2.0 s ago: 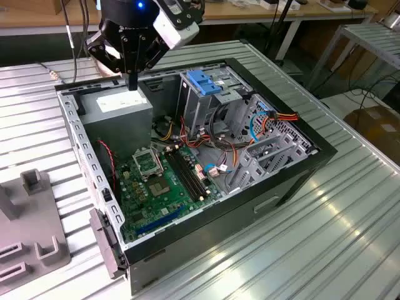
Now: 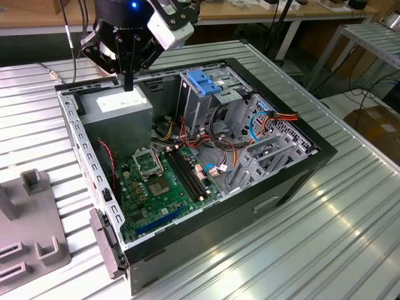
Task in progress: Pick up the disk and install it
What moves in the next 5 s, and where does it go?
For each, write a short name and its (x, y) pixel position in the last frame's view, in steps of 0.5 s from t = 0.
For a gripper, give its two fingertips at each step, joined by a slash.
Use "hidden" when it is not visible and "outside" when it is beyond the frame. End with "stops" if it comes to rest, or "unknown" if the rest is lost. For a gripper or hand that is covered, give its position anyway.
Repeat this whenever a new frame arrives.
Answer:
gripper: (131, 91)/(131, 91) (128, 91)/(127, 91) (125, 92)/(125, 92) (123, 92)/(123, 92) (121, 93)/(120, 93) (116, 94)/(116, 94) (111, 95)/(111, 95) (106, 96)/(106, 96) (101, 97)/(101, 97) (95, 98)/(95, 98) (89, 99)/(88, 99)

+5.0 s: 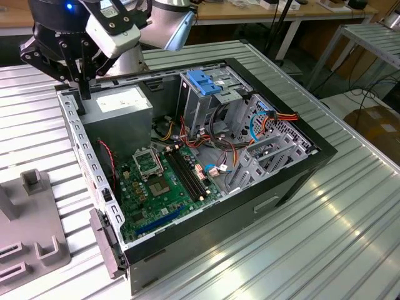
gripper: (89, 99)/(88, 99) (83, 101)/(83, 101) (77, 102)/(77, 102) (71, 103)/(71, 103) (64, 105)/(64, 105) (57, 106)/(57, 106) (52, 107)/(52, 107) (46, 109)/(45, 109) (39, 110)/(39, 110) (31, 112)/(31, 112) (25, 113)/(25, 113)

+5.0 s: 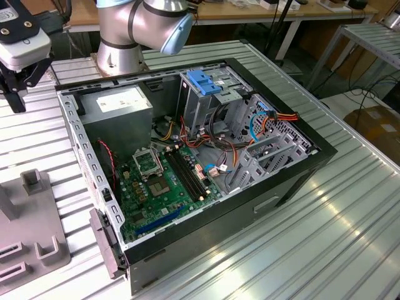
gripper: (25, 113)/(25, 113) (18, 114)/(18, 115) (12, 116)/(11, 116) (5, 117)/(5, 117) outside outside outside outside outside outside outside

